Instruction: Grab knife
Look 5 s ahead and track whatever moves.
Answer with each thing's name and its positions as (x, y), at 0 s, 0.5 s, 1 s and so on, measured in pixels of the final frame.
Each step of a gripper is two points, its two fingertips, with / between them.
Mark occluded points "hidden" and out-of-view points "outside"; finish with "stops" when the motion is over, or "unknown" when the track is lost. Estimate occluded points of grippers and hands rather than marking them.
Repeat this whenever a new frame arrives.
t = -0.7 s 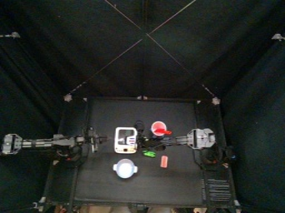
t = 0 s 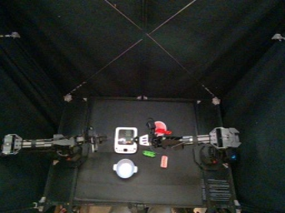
robot's right gripper: (134, 141)/(141, 140) (149, 141)/(155, 140) (164, 129)/(171, 129) (167, 130)/(176, 130) (167, 135)/(174, 130) (168, 137)/(174, 130) (165, 139)/(170, 131) (164, 134)/(169, 126) (164, 129)/(170, 122) (164, 134)/(170, 126) (164, 136)/(169, 128)

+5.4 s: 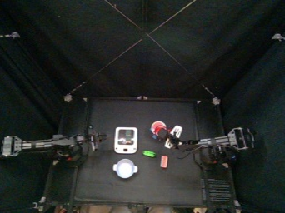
robot's right gripper: (164, 135)/(169, 127) (165, 131)/(168, 127) (166, 130)/(169, 127) (169, 130)/(171, 127) (169, 130)/(171, 127) (169, 134)/(172, 130) (167, 129)/(174, 124) (169, 124)/(175, 120) (167, 126)/(172, 124) (165, 129)/(170, 127) (165, 130)/(168, 128)

